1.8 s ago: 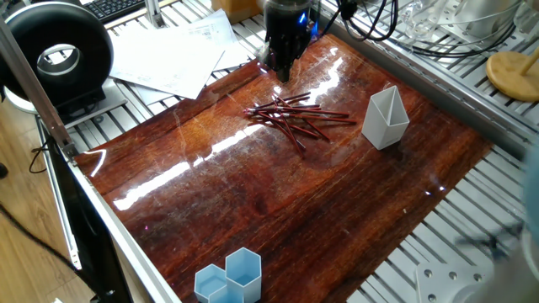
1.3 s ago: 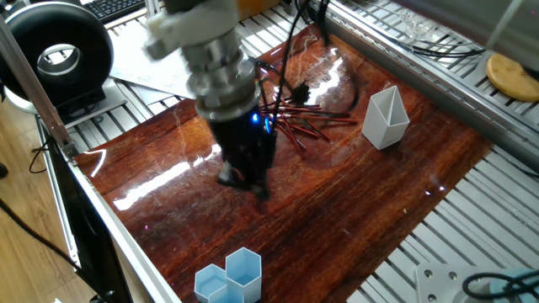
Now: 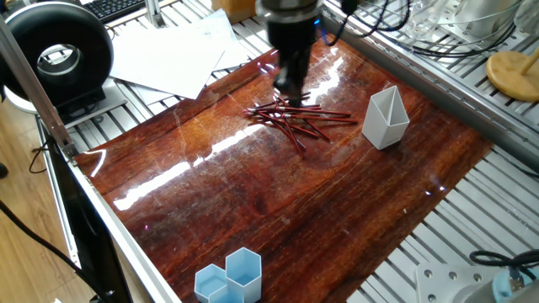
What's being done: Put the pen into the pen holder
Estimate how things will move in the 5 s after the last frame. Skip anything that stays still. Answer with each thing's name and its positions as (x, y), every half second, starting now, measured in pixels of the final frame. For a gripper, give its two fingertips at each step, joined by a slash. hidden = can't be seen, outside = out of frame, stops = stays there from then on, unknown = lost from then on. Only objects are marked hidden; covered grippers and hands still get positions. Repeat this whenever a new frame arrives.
gripper: (296, 104)/(296, 104) (308, 98)/(308, 98) (292, 94)/(293, 94) (284, 79)/(285, 79) (301, 78)/(301, 77) (306, 82)/(306, 81) (306, 85)/(306, 85) (316, 89)/(316, 88) (324, 98)/(325, 97) (314, 105)/(331, 78) (317, 111)/(331, 85)

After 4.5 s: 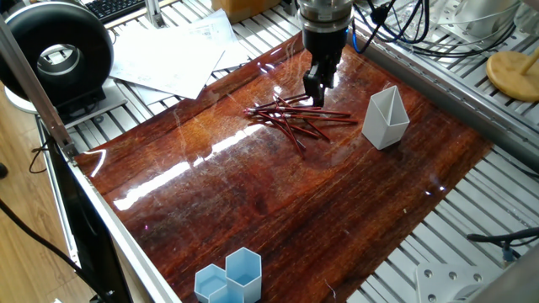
gripper: (315, 105)/(331, 78) (317, 111)/(331, 86) (320, 110)/(330, 85) (321, 113)/(332, 90) (322, 117)/(333, 94) (322, 119)/(334, 97) (321, 121)/(333, 99) (315, 118)/(326, 97) (322, 115)/(330, 93) (320, 111)/(327, 88) (312, 112)/(315, 92)

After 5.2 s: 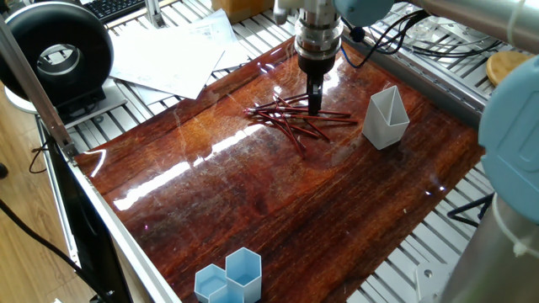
gripper: (313, 113)/(314, 95) (317, 115)/(315, 98) (314, 125)/(312, 110) (313, 127)/(311, 113) (317, 124)/(315, 110) (320, 122)/(318, 109) (322, 123)/(320, 109) (325, 113)/(321, 99) (332, 112)/(330, 100) (325, 107)/(324, 94) (316, 107)/(315, 95)

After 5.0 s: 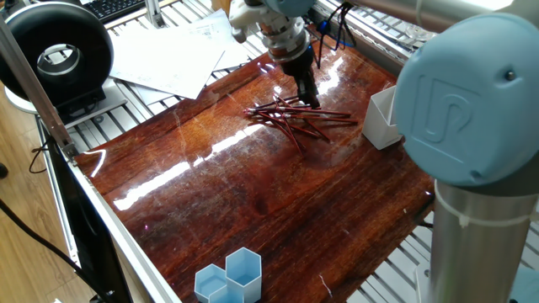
dark red pencil: (315, 111) (315, 111) (315, 111) (315, 111) (315, 111) (316, 111) (316, 111) (318, 107) (326, 97) (336, 86) (344, 77)
gripper: (316, 107)/(315, 95) (308, 108)/(308, 97) (305, 109)/(305, 98) (304, 110)/(304, 100) (304, 111)/(304, 102) (303, 112)/(303, 104) (303, 112)/(303, 107) (305, 107)/(305, 107) (317, 88)/(317, 88) (334, 72)/(334, 71) (330, 74)/(330, 73)

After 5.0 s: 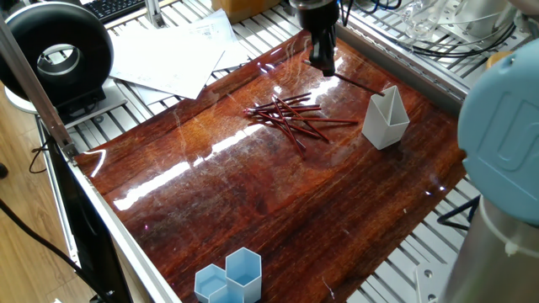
dark red pencil: (344, 77) (338, 75) (347, 59) (362, 48) (373, 44) (376, 40) (382, 35) (384, 39) (389, 42) (390, 44) (393, 46)
gripper: (329, 74)/(330, 74) (320, 70)/(321, 70) (331, 59)/(332, 59) (345, 41)/(345, 41) (355, 38)/(355, 38) (363, 32)/(363, 32) (372, 29)/(371, 29) (375, 34)/(375, 34) (379, 35)/(379, 35) stops

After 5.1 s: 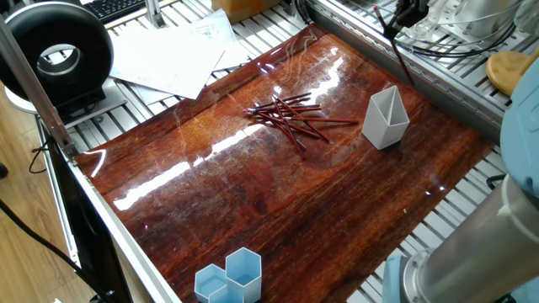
dark red pencil: (394, 46) (395, 45) (388, 45) (386, 55) (385, 60) (383, 59) (382, 56) (381, 46) (378, 41) (377, 44) (378, 51)
gripper: (386, 37)/(386, 37) (387, 36)/(388, 36) (381, 36)/(381, 36) (380, 46)/(380, 46) (379, 51)/(379, 51) (377, 51)/(377, 51) (376, 48)/(376, 47) (375, 35)/(375, 35) (373, 31)/(373, 30) (371, 35)/(371, 35) (373, 42)/(373, 41)

